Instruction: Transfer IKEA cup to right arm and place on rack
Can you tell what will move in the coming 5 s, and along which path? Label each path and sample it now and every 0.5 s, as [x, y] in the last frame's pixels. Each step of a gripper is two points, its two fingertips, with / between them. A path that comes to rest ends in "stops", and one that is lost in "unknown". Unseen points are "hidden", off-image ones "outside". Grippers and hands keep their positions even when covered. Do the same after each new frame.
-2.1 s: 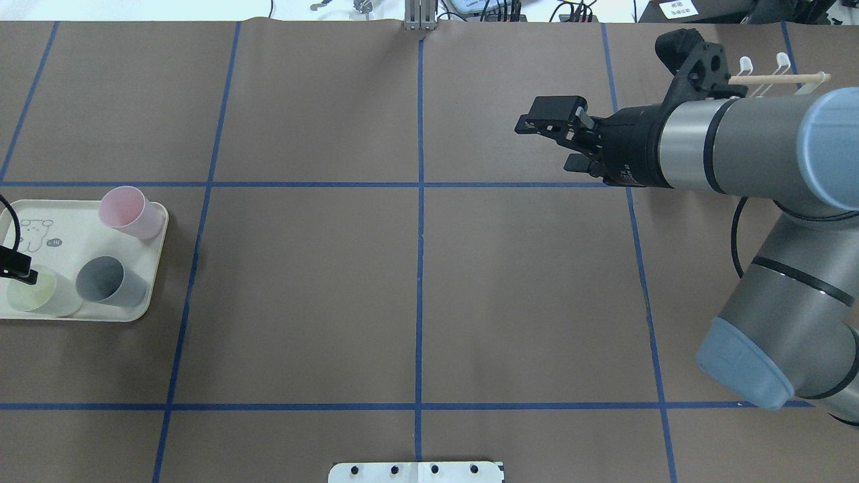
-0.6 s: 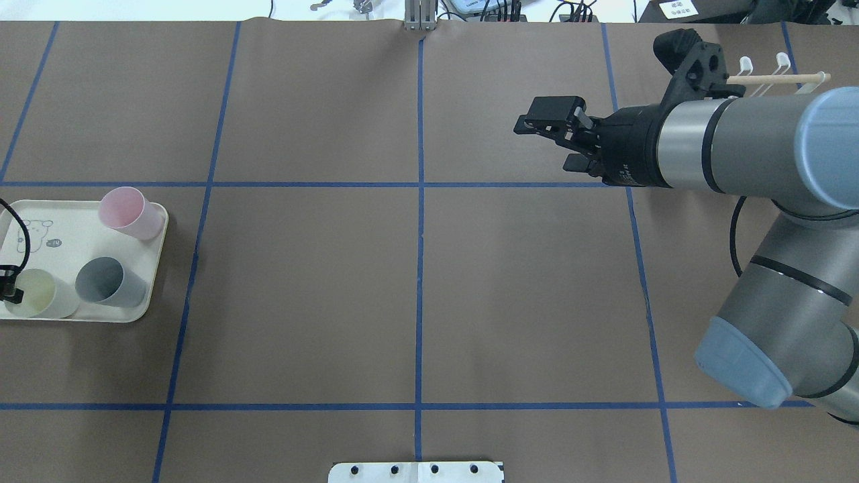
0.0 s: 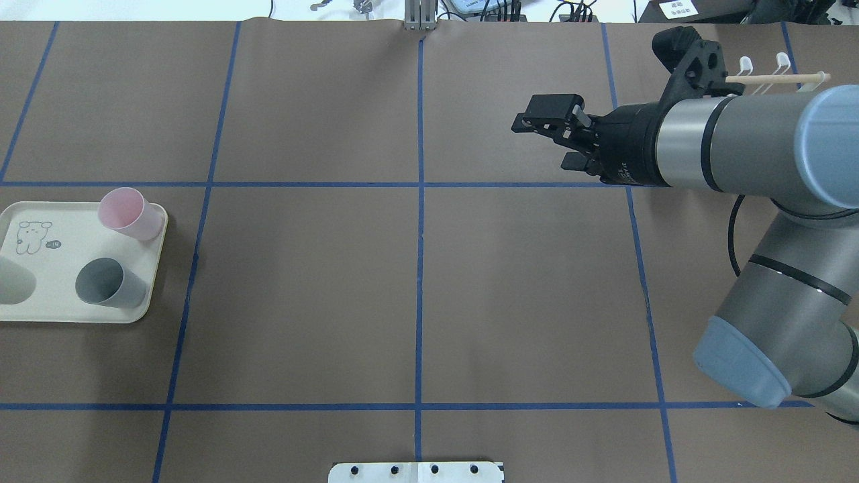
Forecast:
cream white cup: [3, 279] [68, 211] [133, 143] [197, 88] [257, 84] [303, 95] [345, 110] [387, 124] [404, 134] [409, 143] [411, 149]
robot's left gripper: outside outside [49, 103]/[52, 103] [174, 104]/[176, 103] [241, 109]/[242, 107] [294, 113]/[294, 110] [327, 132]/[327, 130] [386, 156]/[385, 154] [409, 169]/[409, 167] [413, 177]/[413, 174] [397, 177]/[396, 174]
robot's right gripper: [517, 126]/[562, 160] [516, 126]/[561, 160] [512, 122]/[555, 159] [507, 111]/[544, 156] [506, 107]/[535, 155] [501, 102]/[521, 154] [485, 113]/[498, 165] [449, 123]/[463, 175] [438, 123]/[452, 174] stops

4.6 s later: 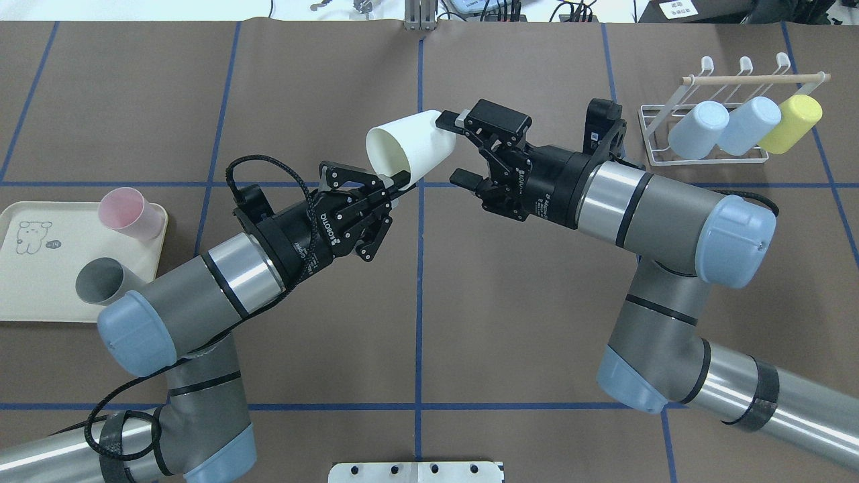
cream white cup: [411, 145] [412, 151] [413, 157] [415, 163] [422, 164] [430, 165] [435, 168] stops
robot's left gripper: [411, 178]/[411, 176] [394, 179]/[393, 177] [412, 194]/[411, 192] [420, 194]/[419, 192] [428, 193]/[427, 191] [439, 192]/[438, 190] [442, 197]/[441, 194] [443, 199]/[442, 197] [446, 207]/[445, 205] [448, 207]/[447, 205] [452, 218]/[440, 194]

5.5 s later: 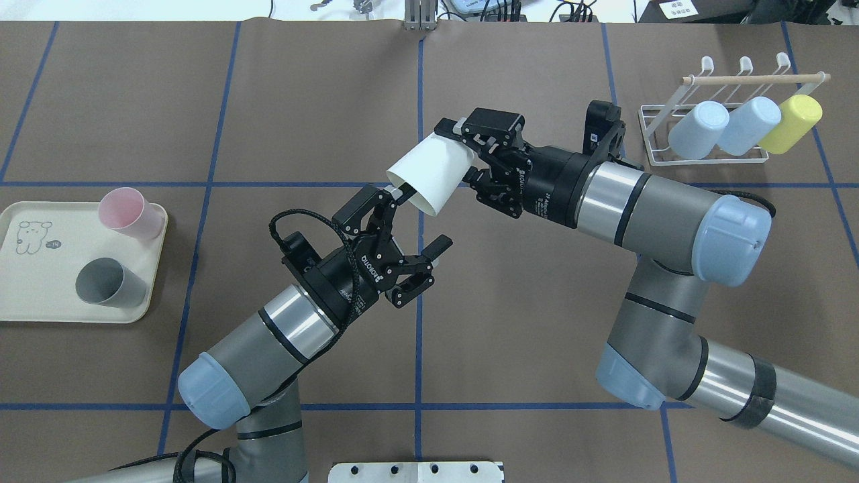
cream white cup: [432, 170] [467, 123] [520, 67] [587, 37] [657, 17] [719, 3] [754, 12] [788, 20] [784, 26] [777, 42] [772, 52]
robot's left gripper: [447, 235]/[421, 183] [445, 233]/[419, 181] [436, 230]/[421, 184] [390, 201]/[395, 161] [338, 151]/[365, 106] [278, 141]/[323, 102] [223, 134]/[278, 103] stops
robot's right gripper: [439, 127]/[448, 164] [473, 83]/[480, 121] [529, 19]/[540, 57] outside/[607, 4] outside outside outside outside outside outside/[822, 2] [783, 8]/[825, 12]

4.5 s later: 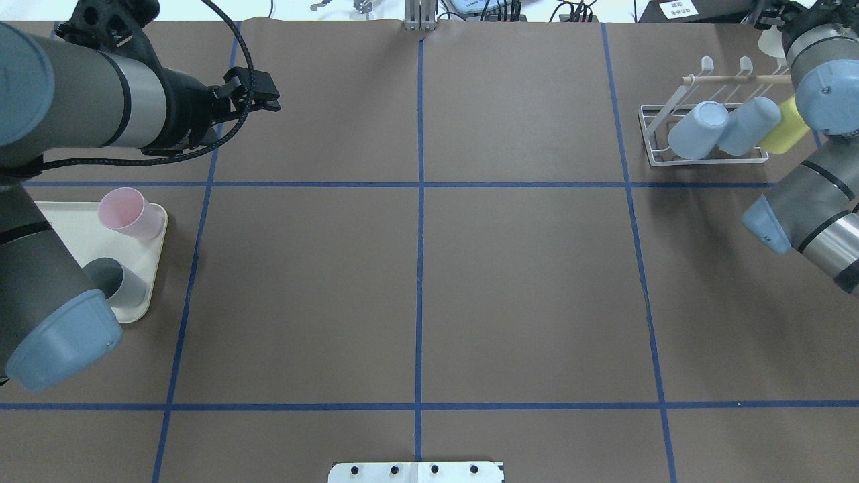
cream white cup: [777, 42] [772, 52] [767, 62] [763, 70] [763, 73] [764, 74] [764, 74] [764, 74] [764, 74] hidden hidden
robot's left gripper: [218, 136]/[273, 105] [219, 136]/[274, 105] [219, 135]/[274, 105] [219, 135]/[274, 105] [219, 134]/[274, 103] [200, 124]/[258, 95] [141, 135]/[205, 119] [78, 175]/[143, 170] [30, 218]/[94, 216] [36, 234]/[95, 226] [52, 252]/[108, 246]
robot's right gripper: outside/[822, 2] [783, 8]/[825, 12] [784, 14]/[826, 19] [780, 23]/[837, 29] [776, 18]/[834, 24] outside outside outside/[683, 14] [551, 7]/[585, 55] [528, 26]/[564, 71] [525, 30]/[561, 76]

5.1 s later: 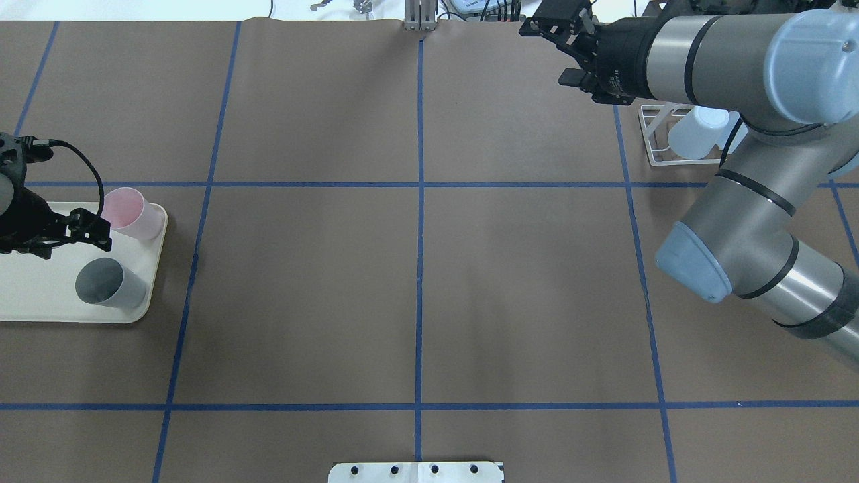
grey cup: [110, 283] [110, 283] [110, 283] [110, 283] [110, 283] [110, 283] [101, 282] [76, 277] [59, 268] [121, 214] [209, 151]
robot's left gripper: [52, 254]/[108, 247] [35, 273]/[90, 267] [40, 284]/[95, 278] [53, 288]/[98, 283] [64, 289]/[101, 286] [72, 293]/[104, 291] [83, 294]/[91, 293] [56, 287]/[57, 287] [25, 276]/[27, 276] [84, 216]/[86, 215] [185, 168]/[186, 167]
robot's right gripper: [525, 31]/[560, 76] [525, 31]/[560, 76] [527, 32]/[562, 77] [527, 34]/[563, 78] [528, 35]/[564, 79] [529, 36]/[565, 80] [529, 36]/[564, 80] [528, 35]/[564, 79] [529, 35]/[564, 80] [525, 39]/[560, 83] [515, 47]/[548, 92]

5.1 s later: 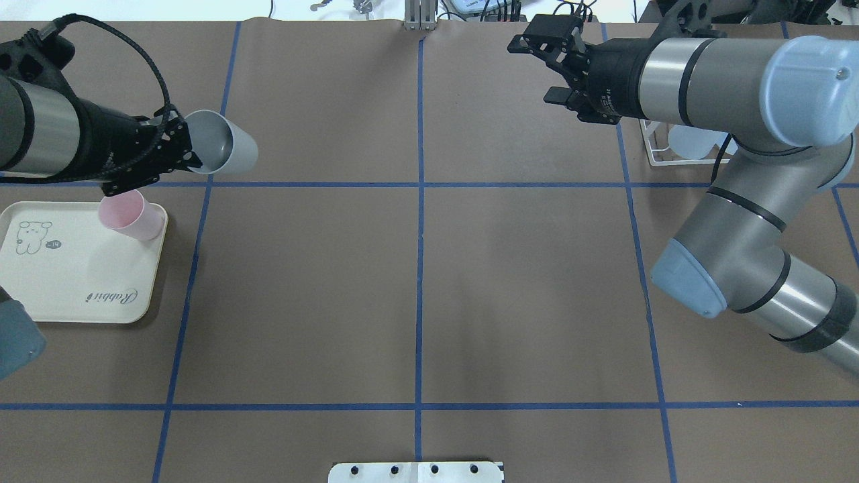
grey cup: [220, 144] [273, 115] [298, 107] [306, 112] [321, 121] [339, 131] [353, 141] [368, 153] [380, 161] [387, 163] [392, 164]
robot's left gripper: [195, 164]/[196, 163] [265, 139]/[266, 137] [298, 121]/[298, 120] [302, 138]/[302, 136] [323, 156]/[322, 155] [338, 160]/[337, 159] [357, 174]/[356, 172] [368, 186]/[367, 184] [379, 194]/[378, 192] [386, 192]/[385, 190] [393, 193]/[392, 192]
robot's right gripper: [513, 47]/[546, 93] [505, 42]/[531, 96] [491, 46]/[513, 103] [455, 78]/[478, 133] [410, 100]/[434, 156] [392, 109]/[415, 168] [389, 115]/[410, 173] stops

